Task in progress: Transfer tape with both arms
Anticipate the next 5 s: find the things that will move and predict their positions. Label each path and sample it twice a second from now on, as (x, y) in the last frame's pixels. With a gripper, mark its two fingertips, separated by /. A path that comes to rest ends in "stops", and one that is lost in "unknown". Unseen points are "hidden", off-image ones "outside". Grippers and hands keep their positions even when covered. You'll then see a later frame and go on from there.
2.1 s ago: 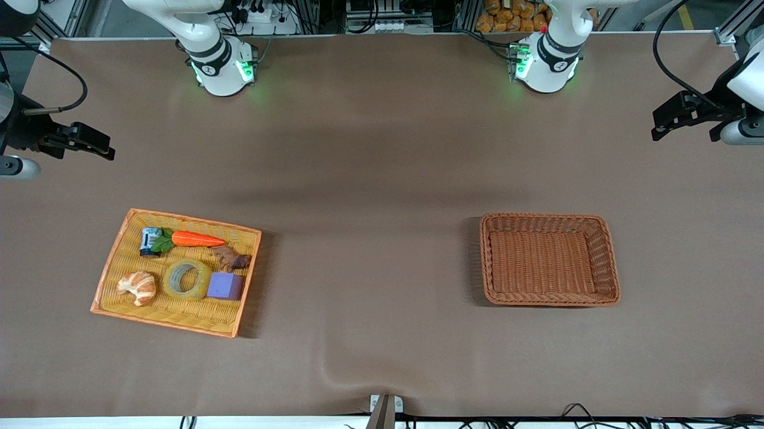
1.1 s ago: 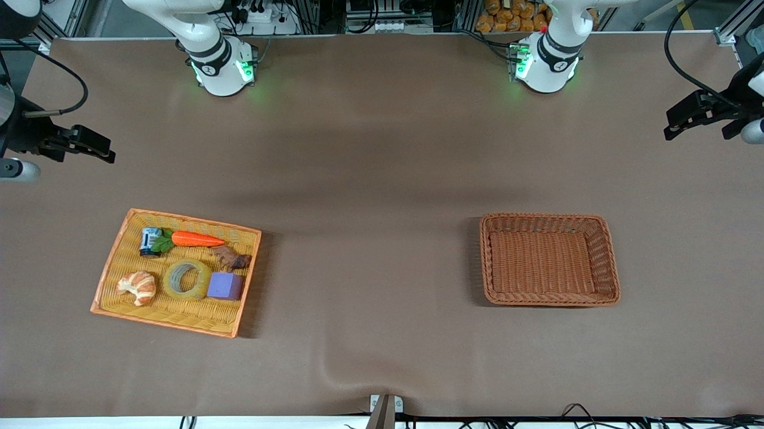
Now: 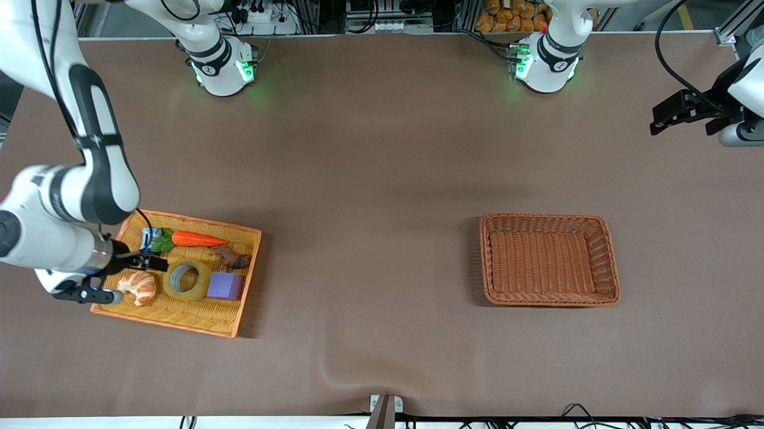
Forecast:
yellow tape roll: (186, 279) (186, 279) (186, 279) (186, 279) (186, 279) (181, 276) (162, 271) (224, 262) (321, 237) (381, 227) (383, 230)
robot's left gripper: (654, 131)/(705, 131) (649, 132)/(699, 131) (649, 132)/(700, 131) (647, 132)/(697, 131) (642, 134)/(692, 134) (632, 138)/(682, 138) (628, 140)/(677, 141) (614, 147)/(662, 149) (571, 165)/(616, 169) (520, 172)/(563, 176) (476, 174)/(515, 176)
robot's right gripper: (129, 263)/(163, 266) (144, 270)/(174, 276) (152, 268)/(180, 276) (156, 268)/(183, 276) (167, 271)/(179, 275) (165, 271)/(171, 273) (140, 264)/(148, 266) (211, 256)/(218, 259) (304, 225)/(311, 229) (367, 215)/(373, 219) (367, 216)/(375, 221)

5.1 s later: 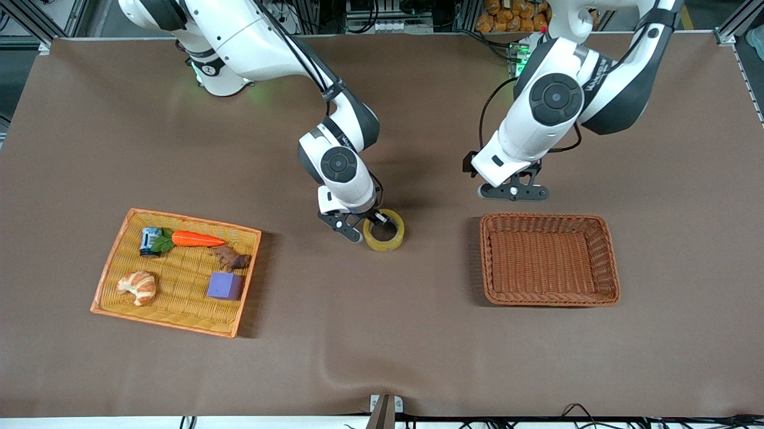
yellow tape roll: (383, 230) (383, 230) (383, 230) (383, 230) (384, 231) (392, 236) (450, 242) (516, 248) (546, 251) stops
robot's left gripper: (474, 175)/(513, 176) (454, 185)/(490, 182) (410, 201)/(444, 197) (381, 219)/(414, 219) (386, 227)/(411, 228) (398, 235)/(406, 235) (472, 235)/(480, 234) (541, 247)/(549, 246) (552, 254)/(563, 253) (552, 232)/(593, 234) (618, 181)/(669, 184)
robot's right gripper: (366, 215)/(376, 221) (336, 221)/(362, 238) (258, 243)/(288, 259) (161, 231)/(194, 240) (83, 192)/(123, 192) (44, 166)/(92, 164) (44, 162)/(91, 162) (48, 163)/(95, 164) stops

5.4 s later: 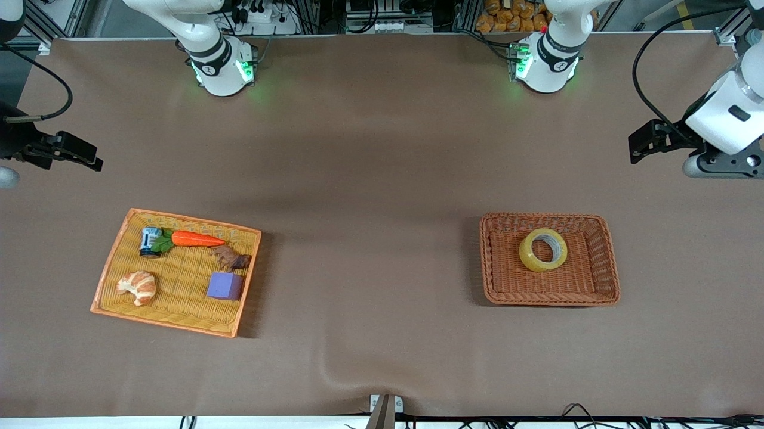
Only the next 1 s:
robot's left gripper: (634, 160)/(688, 161) (639, 152)/(694, 152) (636, 145)/(691, 145)

